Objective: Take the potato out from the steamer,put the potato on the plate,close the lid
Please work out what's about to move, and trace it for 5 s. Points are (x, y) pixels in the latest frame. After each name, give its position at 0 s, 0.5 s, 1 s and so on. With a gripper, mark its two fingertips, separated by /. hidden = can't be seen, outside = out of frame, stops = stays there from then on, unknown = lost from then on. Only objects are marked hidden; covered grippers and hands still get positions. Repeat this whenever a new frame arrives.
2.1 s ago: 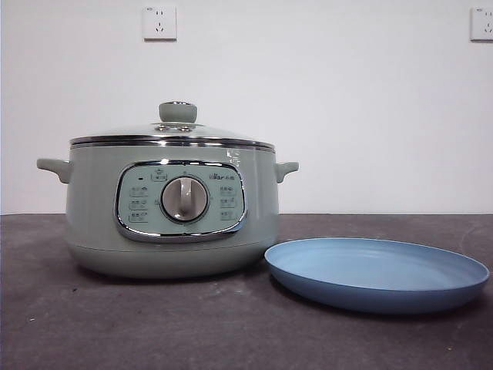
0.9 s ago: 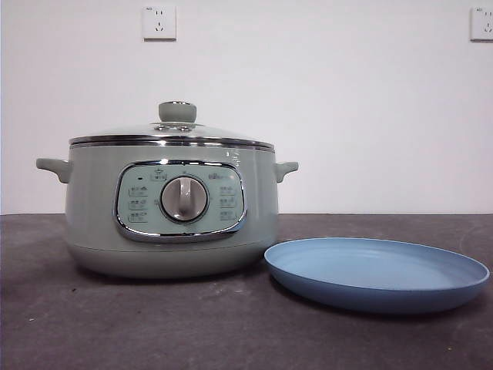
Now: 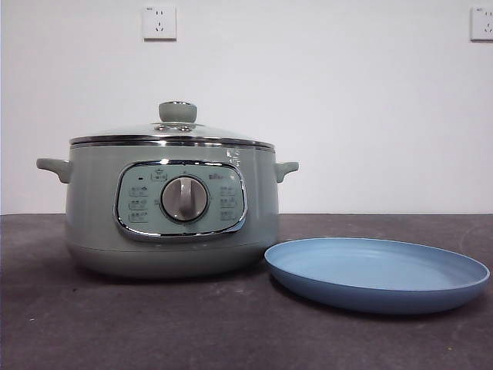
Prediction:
glass lid with knob: (173, 131) (173, 131) (173, 131) (173, 131) (173, 131) (173, 131) (173, 131) (162, 105) (139, 47) hidden hidden
left gripper: outside outside outside outside outside (154, 103)/(199, 88) (162, 121)/(200, 116) (155, 91)/(183, 87) (129, 25)/(159, 20) outside outside
right gripper: outside outside outside outside outside outside outside outside outside (188, 18)/(250, 79) (142, 116)/(208, 139)

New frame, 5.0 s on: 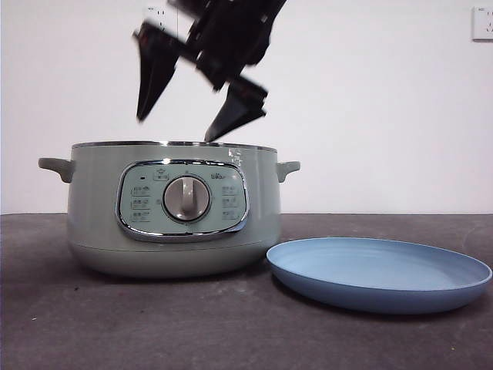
glass lid with knob: hidden hidden hidden hidden hidden hidden hidden hidden hidden (76, 11) (131, 68)
orange-brown potato: hidden hidden hidden hidden (226, 59) (310, 43) (382, 146) (379, 229) (373, 255) stops
right gripper: (140, 120)/(206, 142) (145, 175)/(211, 185) (148, 192)/(211, 200) (160, 158)/(208, 164) (167, 77)/(222, 87) outside (347, 148)/(418, 139) (342, 225)/(408, 220) (335, 252)/(402, 249) (330, 239)/(406, 242) (348, 119)/(420, 139)

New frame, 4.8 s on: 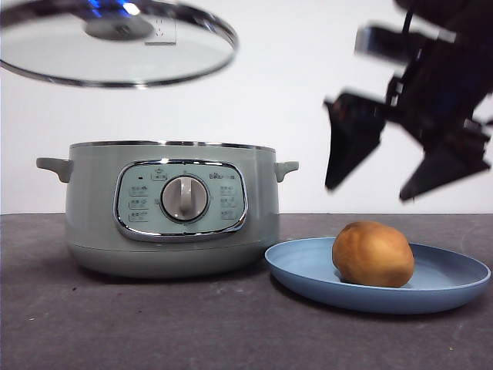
glass lid with knob: (113, 40) (160, 116) (172, 126) (171, 128) stops
left gripper: outside (152, 97)/(181, 94) (166, 114)/(193, 111) (165, 116)/(192, 114) (165, 116)/(192, 112) (137, 68)/(174, 44) outside outside outside outside outside
right gripper: (329, 189)/(402, 199) (380, 2)/(451, 38) (401, 0)/(473, 35) (404, 0)/(475, 37) (405, 1)/(476, 39) (404, 2)/(472, 50) (414, 2)/(459, 54) (430, 18)/(447, 42) (436, 29)/(443, 34) stops

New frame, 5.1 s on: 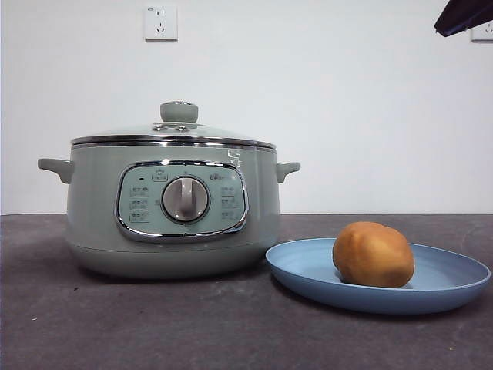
right gripper: (436, 29)/(443, 34) (436, 30)/(444, 35) (436, 30)/(444, 35) (436, 30)/(444, 35) (437, 30)/(444, 35) (437, 30)/(444, 35) (457, 6)/(465, 12) outside outside outside outside

